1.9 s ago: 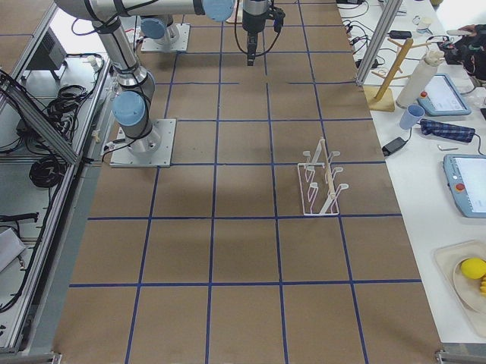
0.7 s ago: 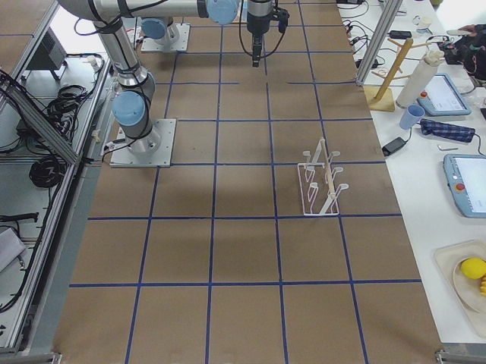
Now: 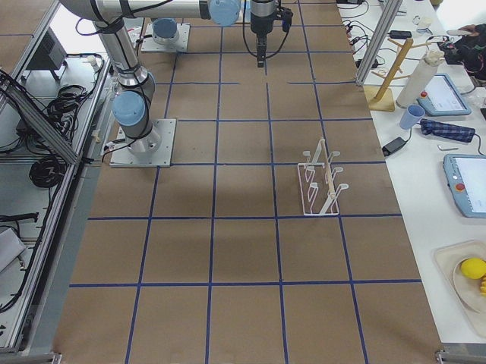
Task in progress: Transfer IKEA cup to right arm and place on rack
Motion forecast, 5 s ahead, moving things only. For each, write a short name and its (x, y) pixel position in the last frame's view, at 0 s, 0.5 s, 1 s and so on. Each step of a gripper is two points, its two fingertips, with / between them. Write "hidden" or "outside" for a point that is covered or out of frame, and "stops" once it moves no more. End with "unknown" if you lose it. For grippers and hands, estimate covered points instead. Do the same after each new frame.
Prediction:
robot's left gripper: outside outside outside outside/(234, 3) outside/(234, 5) outside/(232, 5) (236, 0)/(232, 6) (235, 4)/(233, 8) stops

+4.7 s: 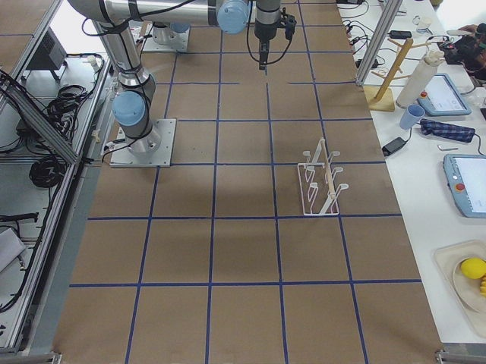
robot's left gripper: (234, 8)/(234, 9) (235, 7)/(235, 7) (237, 0)/(236, 0) outside outside outside outside outside outside stops
robot's right gripper: (263, 53)/(262, 69) (263, 51)/(262, 68) (261, 33)/(259, 53) (264, 3)/(260, 27) outside/(264, 12) outside/(266, 15) outside/(264, 11) outside/(265, 8) outside/(262, 7) outside/(257, 7) outside/(252, 5)

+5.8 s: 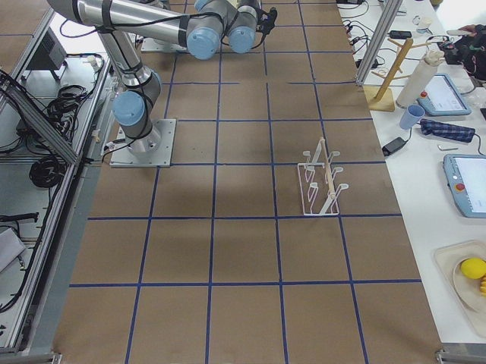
pale pink cup: hidden hidden hidden hidden hidden hidden (251, 71) (260, 84) (275, 105) (289, 125) (299, 138)
robot's left gripper: outside outside outside (247, 2)/outside (249, 5)/outside (256, 4)/outside outside/(264, 1) outside/(258, 2) outside outside outside
robot's right gripper: outside/(250, 4) outside/(250, 1) outside/(250, 2) outside/(250, 3) outside/(254, 1) (263, 4)/(256, 21) (256, 47)/(251, 64) (261, 76)/(260, 92) (279, 101)/(281, 115) (293, 116)/(295, 130) (301, 127)/(303, 140)

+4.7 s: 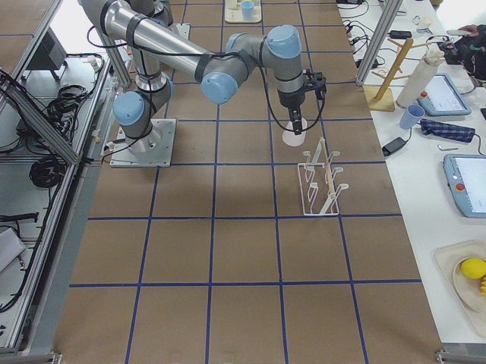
pale pink cup: (295, 133) (301, 141) (304, 145) (305, 148) (305, 151) (305, 154) (305, 157) stops
robot's right gripper: (296, 121)/(299, 135) (302, 129)/(305, 143) (305, 134)/(308, 147) (306, 135)/(309, 149) (309, 139)/(311, 153) (307, 143)/(310, 157) (306, 146)/(308, 160) (305, 148)/(308, 161) (306, 144)/(309, 164) (302, 125)/(305, 144) (276, 84)/(276, 103)

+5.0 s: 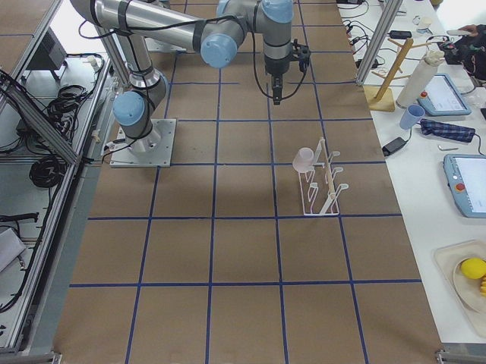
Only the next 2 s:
robot's right gripper: (278, 86)/(278, 105) (258, 61)/(259, 77) (245, 53)/(246, 69) (233, 55)/(233, 71) (233, 54)/(232, 70)

